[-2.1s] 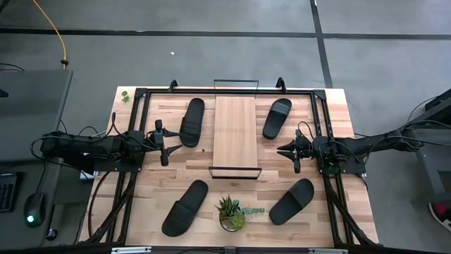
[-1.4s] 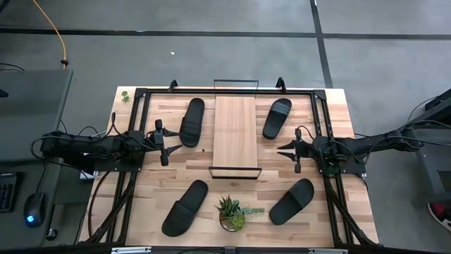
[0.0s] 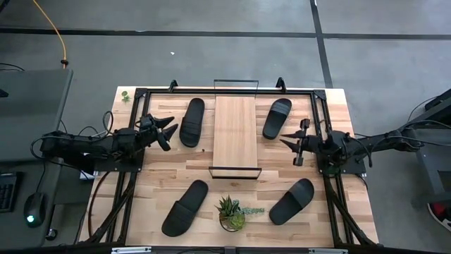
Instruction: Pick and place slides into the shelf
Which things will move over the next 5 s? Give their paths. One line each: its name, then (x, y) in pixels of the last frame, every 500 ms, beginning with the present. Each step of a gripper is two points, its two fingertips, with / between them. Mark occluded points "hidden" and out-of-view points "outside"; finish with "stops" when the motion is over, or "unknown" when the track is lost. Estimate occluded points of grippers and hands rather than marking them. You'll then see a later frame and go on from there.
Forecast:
robot's left gripper: (175, 118)/(179, 124) (176, 120)/(180, 126) (178, 123)/(181, 130) stops
robot's right gripper: (279, 139)/(280, 135) (279, 130)/(280, 127) (277, 129)/(279, 126) (280, 126)/(281, 123) (283, 126)/(285, 123) (281, 128)/(285, 122) (280, 126)/(284, 120) (279, 122)/(285, 114) (277, 119)/(281, 111) (279, 115)/(285, 107) (283, 111)/(288, 106)

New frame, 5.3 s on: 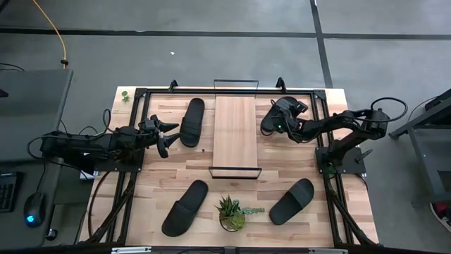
black slide sandal with ribbed strap: (279, 115) (280, 114) (281, 113) (278, 115) (274, 118) (267, 125) (263, 134) (262, 144) (258, 151) (251, 157) (242, 163)
robot's left gripper: (179, 125)/(182, 133) (179, 125)/(182, 133) (179, 125)/(182, 133) (179, 125)/(182, 133) (179, 126)/(182, 134) (179, 126)/(182, 134) (179, 126)/(181, 138) (181, 135)/(181, 147) (193, 138)/(193, 150) (209, 145)/(206, 156) (210, 149)/(207, 161)
robot's right gripper: (284, 110)/(289, 105) (288, 110)/(292, 107) (288, 109)/(288, 109) (284, 109)/(284, 109) (281, 110)/(281, 110) (273, 115)/(273, 115) (264, 123)/(264, 123) (261, 132)/(261, 132) (257, 137)/(257, 137) (244, 149)/(244, 149) (236, 154)/(236, 154)

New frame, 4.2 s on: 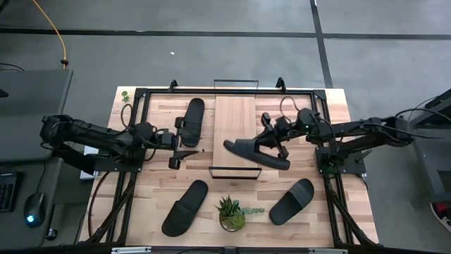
black slide sandal with ribbed strap: (256, 154) (247, 160) (237, 166) (235, 165) (234, 164) (235, 165) (235, 164) (235, 161) (235, 157) (227, 150) (224, 143)
robot's left gripper: (202, 139)/(200, 151) (210, 148)/(207, 160) (210, 149)/(207, 161) (209, 150)/(206, 162) (214, 151)/(210, 163) (219, 153)/(216, 165) (217, 159)/(217, 160) (218, 159)/(217, 161) (218, 157)/(218, 158) (209, 149)/(208, 151) (206, 143)/(206, 145)
robot's right gripper: (251, 143)/(251, 143) (241, 153)/(241, 153) (232, 154)/(232, 154) (231, 153)/(231, 153) (230, 151)/(230, 151) (230, 153)/(230, 153) (230, 153)/(230, 153) (231, 154)/(229, 150) (230, 148)/(229, 143) (235, 143)/(234, 138) (237, 142)/(236, 137)

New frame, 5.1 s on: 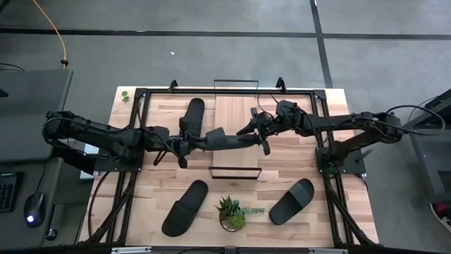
black slide sandal with ribbed strap: (223, 142) (223, 144) (224, 146) (229, 153) (231, 160) (233, 162) (235, 165) stops
robot's left gripper: (206, 141)/(205, 142) (205, 140)/(205, 141) (209, 143)/(209, 144) (214, 148)/(213, 150) (215, 154)/(214, 156) (216, 157)/(216, 158) (219, 159)/(219, 160) (218, 162)/(218, 163) (219, 161)/(216, 165) (218, 156)/(213, 165) (213, 149)/(209, 158)

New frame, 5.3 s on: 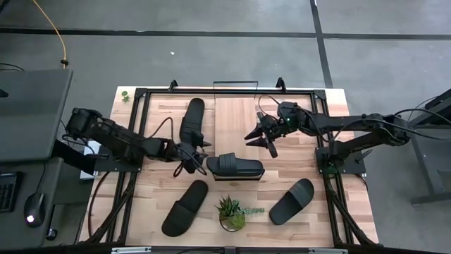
robot's left gripper: (211, 145)/(208, 154) (207, 135)/(207, 146) (205, 126)/(208, 137) (204, 127)/(207, 138) (204, 127)/(207, 138) (204, 127)/(207, 137) (204, 127)/(207, 137) (204, 127)/(207, 137) (201, 124)/(204, 134) (196, 125)/(199, 134) (195, 126)/(198, 135)
robot's right gripper: (246, 145)/(245, 140) (243, 153)/(242, 148) (241, 161)/(240, 157) (242, 168)/(241, 165) (246, 170)/(245, 166) (247, 165)/(246, 162) (245, 160)/(245, 156) (241, 155)/(241, 152) (239, 145)/(239, 142) (238, 137)/(237, 133) (250, 147)/(249, 142)

